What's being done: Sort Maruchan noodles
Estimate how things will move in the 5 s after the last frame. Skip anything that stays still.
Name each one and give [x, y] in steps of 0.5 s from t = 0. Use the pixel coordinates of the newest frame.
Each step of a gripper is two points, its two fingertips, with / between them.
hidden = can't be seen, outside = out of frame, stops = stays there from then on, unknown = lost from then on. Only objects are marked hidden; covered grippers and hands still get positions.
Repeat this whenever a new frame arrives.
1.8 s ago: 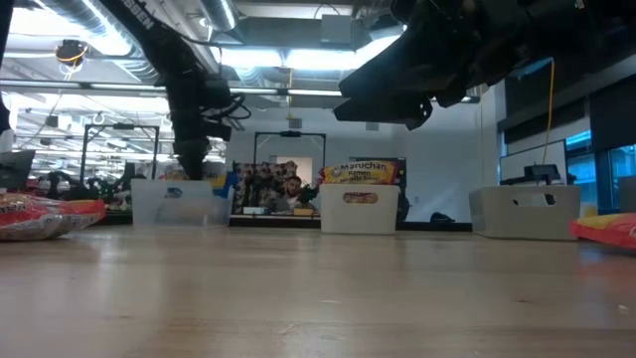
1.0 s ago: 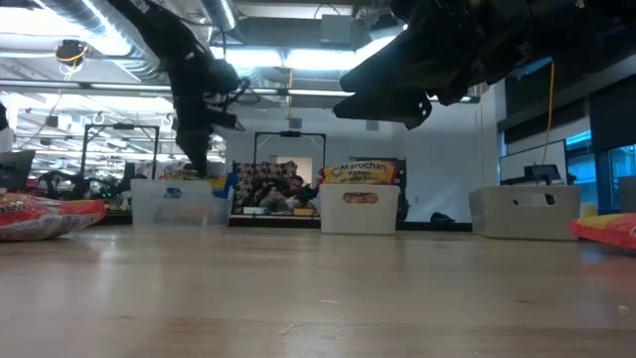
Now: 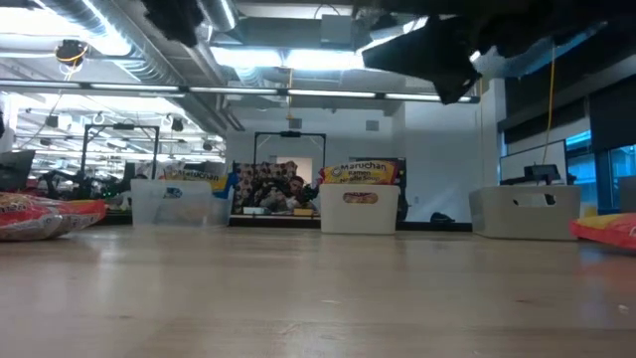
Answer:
blue soy sauce ramen packet: hidden hidden hidden hidden [20, 251] [88, 267] [134, 278] [134, 278] [154, 275] [180, 271] [183, 269]
robot's left gripper: [192, 45]/[178, 25] outside outside outside outside [31, 240]/outside [155, 113]/[123, 97] [26, 132]/outside outside outside [12, 338]/outside
robot's right gripper: [380, 5]/[365, 58] [381, 24]/[369, 79] [343, 14]/[338, 65] [347, 23]/[340, 71] [344, 21]/[339, 70] [348, 32]/[340, 82] [296, 87]/[300, 134] [248, 182]/[271, 207] [249, 217]/[270, 237] [242, 189]/[263, 251] [236, 203]/[259, 276]

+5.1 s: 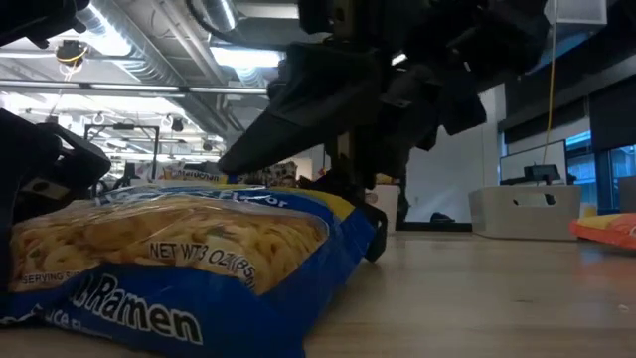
blue soy sauce ramen packet: [184, 268] [186, 268] [164, 254] [197, 216] [230, 179] [263, 141] [255, 128] [249, 117] [246, 111] [248, 113] [244, 108]
robot's left gripper: [17, 337]/outside [31, 333]/outside outside [79, 69]/outside [209, 14]/outside [272, 38]/outside [286, 93]/[273, 35] [271, 79]/[262, 44] [267, 103]/[250, 58] [265, 103]/[254, 73] [256, 101]/[249, 86]
robot's right gripper: [225, 202]/[251, 278] [205, 206]/[234, 272] [200, 194]/[216, 236] [262, 123]/[265, 150] [293, 112]/[294, 127] [290, 88]/[290, 105] [287, 83]/[287, 98] [276, 69]/[277, 85] [280, 68]/[280, 85] [276, 63]/[277, 80] [304, 36]/[299, 79]

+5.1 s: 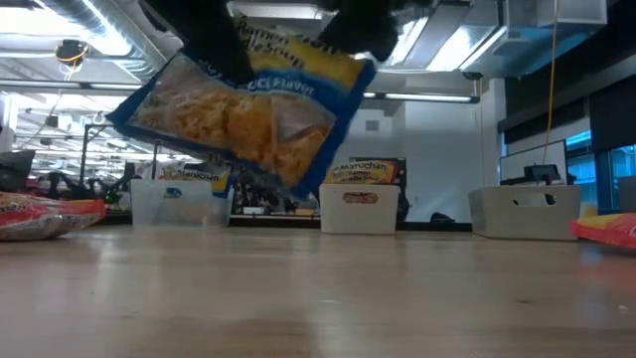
blue soy sauce ramen packet: [243, 106] [219, 70] [195, 34] [184, 19] [181, 17] [209, 67] [212, 103] [204, 126] [192, 155] stops
robot's left gripper: [249, 97]/[242, 82] [190, 36]/[179, 25] [191, 23]/[181, 8] [195, 24]/[185, 8] [194, 20]/outside [143, 16]/outside outside outside stops
robot's right gripper: [324, 3]/[315, 54] outside/[328, 24] outside outside/[200, 6] outside [208, 32]/[213, 41] [239, 80]/[244, 83] [209, 106]/[213, 108] [190, 134]/[194, 134] [191, 140]/[195, 140] [189, 147]/[193, 146]

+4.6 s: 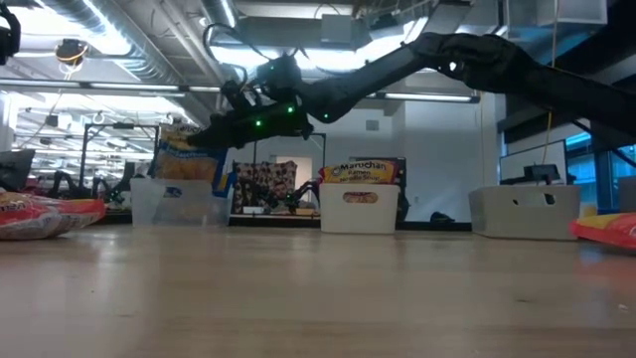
blue soy sauce ramen packet: [192, 157] [191, 160] [189, 162] [181, 178] [170, 197] [170, 197] [170, 197] [170, 197] [170, 197] [170, 198] [173, 190]
robot's left gripper: outside outside outside outside outside outside [158, 38]/[153, 27] [175, 110]/[174, 109] [168, 164]/[165, 167] [171, 176]/[168, 178] [170, 179]/[170, 179]
robot's right gripper: [191, 139]/[195, 139] [191, 149]/[195, 149] [189, 150]/[193, 148] [188, 146]/[198, 144] [194, 124]/[203, 125] [224, 120]/[230, 127] [304, 116]/[306, 123] [360, 113]/[356, 128] [383, 119]/[382, 132] [385, 109]/[387, 123] [385, 110]/[388, 124]

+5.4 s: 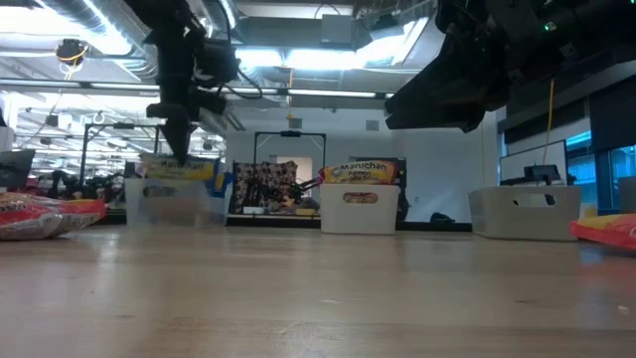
blue soy sauce ramen packet: [176, 182] [178, 200] stops
robot's left gripper: [181, 162]/[181, 162] [184, 178]/[184, 178] [194, 172]/[192, 174] [192, 169]/[189, 175] [206, 139]/[205, 144] [234, 65]/[227, 45] [232, 36]/outside outside [233, 17]/outside [237, 10]/outside [239, 12]/outside
robot's right gripper: [385, 110]/[387, 124] [385, 110]/[387, 124] [387, 108]/[388, 123] [387, 108]/[388, 123] [387, 108]/[388, 124] [391, 87]/[387, 112] outside outside outside outside outside

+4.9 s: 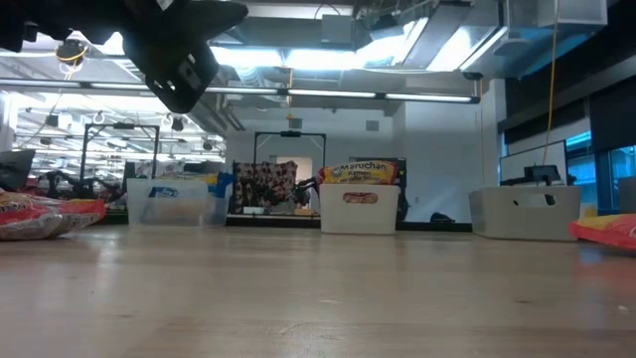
robot's left gripper: [239, 12]/outside [239, 12]/outside [237, 10]/outside [237, 10]/outside [238, 13]/outside [238, 14]/outside [240, 15]/outside [242, 18]/outside [245, 14]/outside [298, 26]/outside [385, 77]/outside
robot's right gripper: outside outside outside outside outside outside outside outside [494, 172]/[494, 175] outside outside

